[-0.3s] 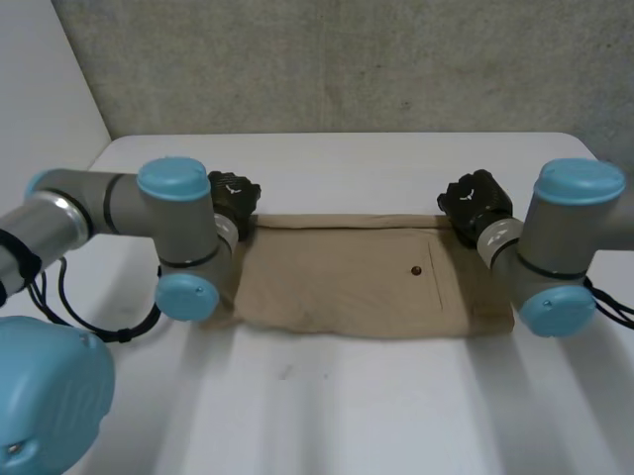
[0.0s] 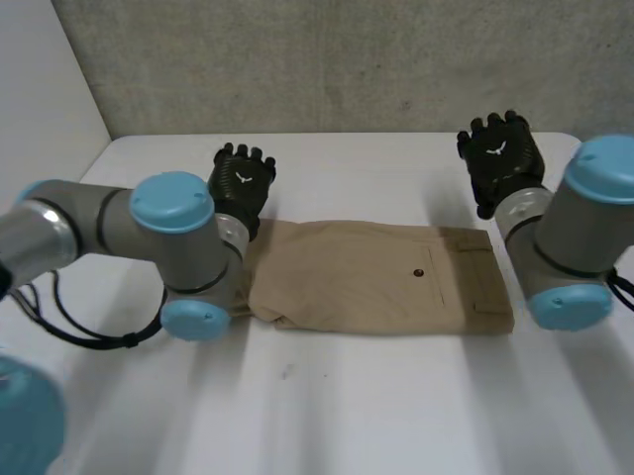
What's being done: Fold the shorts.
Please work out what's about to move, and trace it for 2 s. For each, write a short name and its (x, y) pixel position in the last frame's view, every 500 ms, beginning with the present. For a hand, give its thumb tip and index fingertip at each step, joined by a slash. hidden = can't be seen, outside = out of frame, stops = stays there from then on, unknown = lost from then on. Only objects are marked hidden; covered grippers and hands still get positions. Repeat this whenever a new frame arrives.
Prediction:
tan shorts: (357, 276) (357, 276) (426, 288) (391, 295) (369, 299)
left robot hand: (254, 233)/(271, 161) (235, 323)/(250, 233) (225, 316)/(240, 220) (222, 289)/(235, 192) (221, 273)/(233, 176)
right robot hand: (482, 214)/(463, 138) (504, 339)/(479, 290) (607, 298)/(590, 271) (449, 303)/(410, 244) (354, 306)/(302, 228)

